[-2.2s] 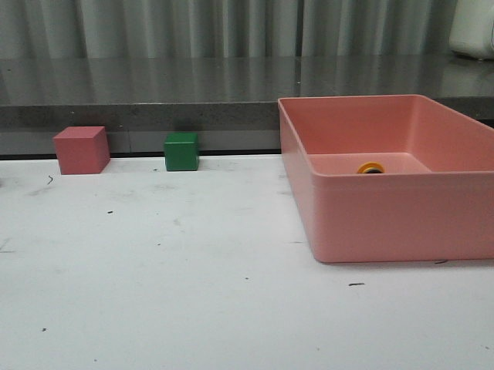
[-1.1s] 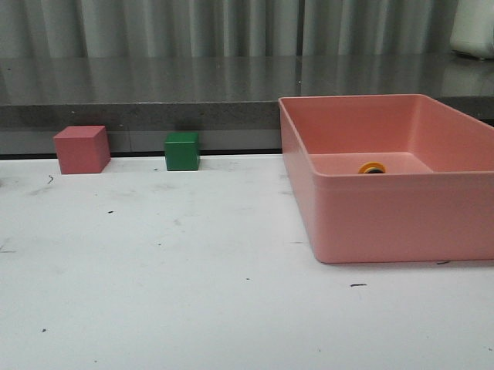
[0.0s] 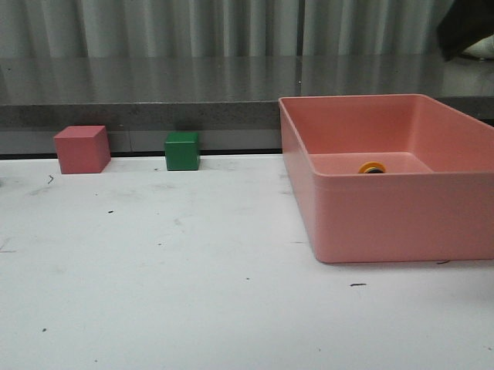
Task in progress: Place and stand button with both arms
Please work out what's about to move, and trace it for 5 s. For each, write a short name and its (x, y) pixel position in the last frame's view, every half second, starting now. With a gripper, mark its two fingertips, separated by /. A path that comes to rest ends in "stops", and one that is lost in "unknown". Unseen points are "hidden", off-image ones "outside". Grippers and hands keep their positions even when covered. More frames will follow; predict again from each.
yellow-capped push button: (378, 189) (378, 189) (380, 183) (343, 121) (266, 65) (132, 180) (147, 220) (142, 229) (138, 234) stops
robot's right gripper: (468, 31)/outside (359, 161)/(406, 168) (364, 194)/(393, 198) (368, 108)/(398, 114) (217, 66)/(252, 78) (108, 177)/(144, 192) (126, 221)/(159, 235) (119, 220)/(162, 238) (145, 130)/(151, 133) (456, 95)/(456, 95) outside

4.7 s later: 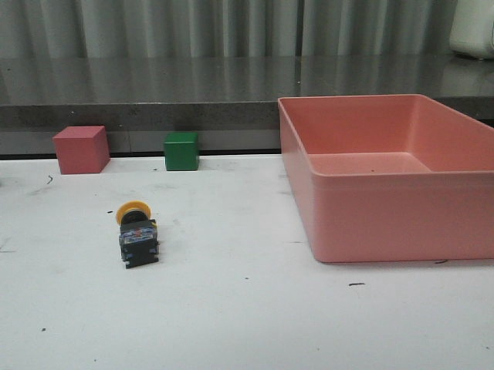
yellow-capped push button: (138, 234) (138, 234) (138, 234) (138, 234) (138, 234) (140, 233) (130, 204) (106, 148) (79, 119) (86, 162) (94, 199)
robot's left gripper: outside outside outside (38, 149)/(101, 137) (105, 221)/(162, 207) (125, 236)/(165, 226) (127, 214)/(155, 210) (106, 135)/(133, 134) (73, 63)/(99, 61) (75, 142)/(98, 140) (90, 186)/(112, 187)

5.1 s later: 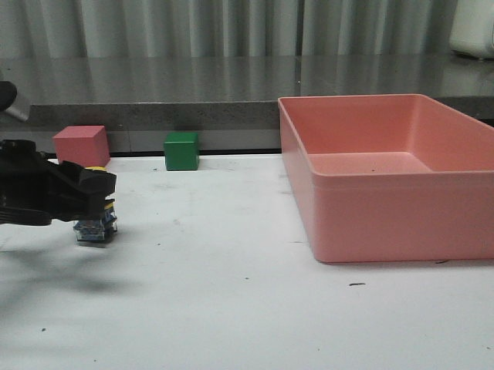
robot's left gripper: (90, 186)/(112, 188) (89, 187)/(113, 190) (83, 184)/(119, 189) (25, 45)/(67, 45) outside stops

